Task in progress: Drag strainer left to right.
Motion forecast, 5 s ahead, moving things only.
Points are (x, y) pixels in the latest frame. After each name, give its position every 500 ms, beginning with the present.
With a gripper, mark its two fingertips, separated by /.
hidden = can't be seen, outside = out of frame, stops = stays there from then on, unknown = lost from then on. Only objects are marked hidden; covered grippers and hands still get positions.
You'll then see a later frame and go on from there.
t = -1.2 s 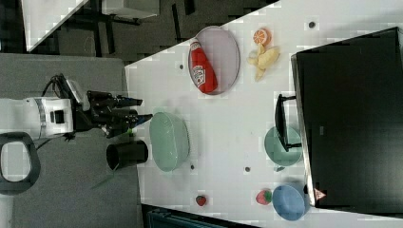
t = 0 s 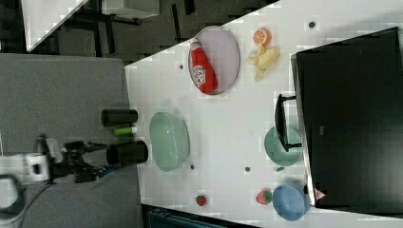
green oval strainer: (169, 141) (169, 141) (169, 141) (172, 141) (175, 141) (178, 141) (190, 138) (206, 135) (221, 132) (229, 131) (234, 132)
black robot gripper: (108, 146)/(120, 166) (130, 150)/(139, 168) (150, 144)/(156, 164) (162, 138)/(165, 159) (171, 136)/(174, 159) (181, 135)/(183, 158) (196, 131)/(198, 155) (213, 126)/(216, 152) (231, 122)/(233, 149) (240, 120)/(243, 147) (245, 119)/(250, 146)

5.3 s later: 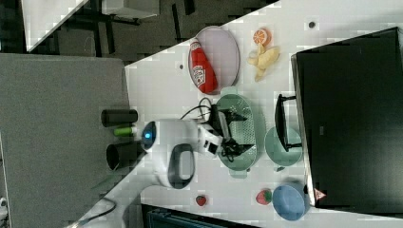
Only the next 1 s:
black robot gripper: (247, 118)/(254, 145) (196, 129)/(205, 157) (145, 139)/(156, 170)

